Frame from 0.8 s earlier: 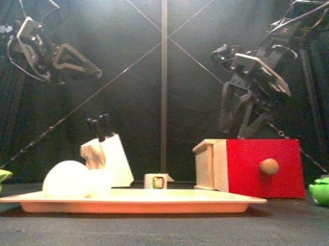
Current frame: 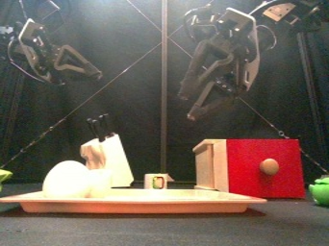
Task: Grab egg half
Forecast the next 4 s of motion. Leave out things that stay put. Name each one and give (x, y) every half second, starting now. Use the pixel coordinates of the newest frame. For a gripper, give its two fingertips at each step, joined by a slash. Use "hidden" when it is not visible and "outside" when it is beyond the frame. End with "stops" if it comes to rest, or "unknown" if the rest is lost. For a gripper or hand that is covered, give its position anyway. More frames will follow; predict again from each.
white rounded egg: (67, 182) (67, 182) (67, 182) (66, 182) (53, 182) (45, 181) (42, 181) stops
right gripper: (182, 98)/(190, 119) (139, 120)/(149, 136) (105, 153)/(122, 159) (86, 168)/(104, 168) (82, 185)/(104, 182) (77, 189)/(104, 184) (76, 195)/(106, 188) (78, 197)/(103, 189) (81, 191)/(101, 185)

